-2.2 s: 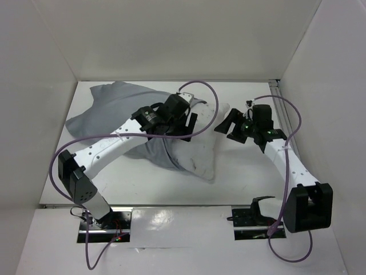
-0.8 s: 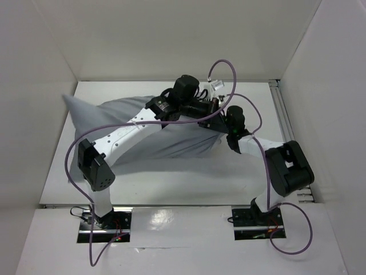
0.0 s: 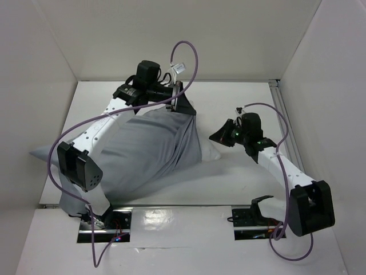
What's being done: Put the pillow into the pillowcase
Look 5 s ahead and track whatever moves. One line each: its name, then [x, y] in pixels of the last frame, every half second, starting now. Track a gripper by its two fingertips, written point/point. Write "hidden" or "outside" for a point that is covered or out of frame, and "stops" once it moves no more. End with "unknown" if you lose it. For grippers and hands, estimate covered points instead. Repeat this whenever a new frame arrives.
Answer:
white pillow: [143, 155] [143, 154] [143, 154] [143, 154] [141, 154] [140, 144] [140, 141] [141, 136] [147, 116] [151, 118] [153, 117]
grey pillowcase: [127, 158] [133, 157] [133, 156] [133, 156] [131, 156] [132, 144] [132, 140] [134, 134] [142, 111] [149, 113] [152, 112]
robot's left gripper: [196, 114]/[196, 114] [194, 114]/[194, 114] [176, 98]/[191, 98] [184, 105]/[186, 105] [193, 101]/[193, 101] [203, 97]/[203, 97] [204, 94]/[204, 94] [213, 95]/[213, 95] [221, 93]/[221, 93] [213, 93]/[215, 93] [204, 98]/[214, 97]
robot's right gripper: [210, 137]/[210, 137] [209, 131]/[213, 134] [201, 126]/[204, 129] [193, 127]/[194, 128] [179, 135]/[179, 135] [184, 135]/[188, 137] [208, 129]/[209, 130] [179, 132]/[180, 133] [171, 121]/[171, 122] [194, 123]/[200, 128] [216, 132]/[226, 137]

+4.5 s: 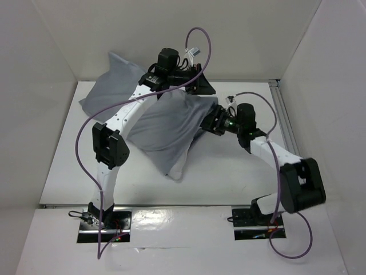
white pillow: [152, 118] [153, 117] [153, 117] [153, 117] [153, 117] [153, 117] [153, 117] [150, 115] [143, 111] hidden hidden
grey pillowcase: [149, 113] [152, 112] [152, 112] [152, 112] [152, 112] [152, 111] [151, 111] [148, 110] [138, 107] [131, 117] [137, 127]
robot's left gripper: [213, 94]/[216, 92] [201, 99]/[212, 99] [169, 153]/[182, 159] [165, 161]/[177, 165] [169, 161]/[171, 162] [168, 161]/[169, 161] [169, 160]/[169, 160] [170, 162]/[170, 162] [196, 131]/[196, 131] [198, 146]/[206, 148] [185, 114]/[195, 116]
robot's right gripper: [197, 123]/[203, 127] [217, 132]/[226, 137] [217, 148]/[223, 152] [213, 149]/[219, 153] [212, 148]/[218, 152] [208, 151]/[214, 155] [189, 156]/[194, 158] [176, 157]/[177, 158] [167, 120]/[167, 120] [172, 143]/[173, 145] [199, 138]/[210, 142]

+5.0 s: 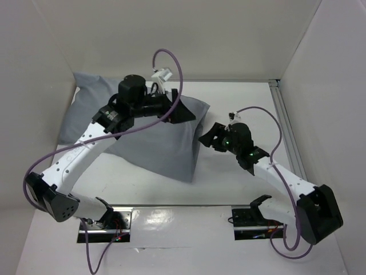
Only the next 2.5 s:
grey pillowcase: [137, 127] [137, 127] [143, 125] [171, 130] [177, 131] [176, 131]
robot's left gripper: [185, 114]/[195, 116] [132, 107]/[143, 102] [123, 113]/[135, 107] [119, 125]/[131, 117] [119, 130]/[132, 122] [124, 108]/[139, 101]
robot's right gripper: [199, 138]/[210, 142] [187, 142]/[195, 144] [206, 126]/[206, 126] [245, 116]/[251, 121] [212, 102]/[228, 107] [211, 107]/[228, 112]

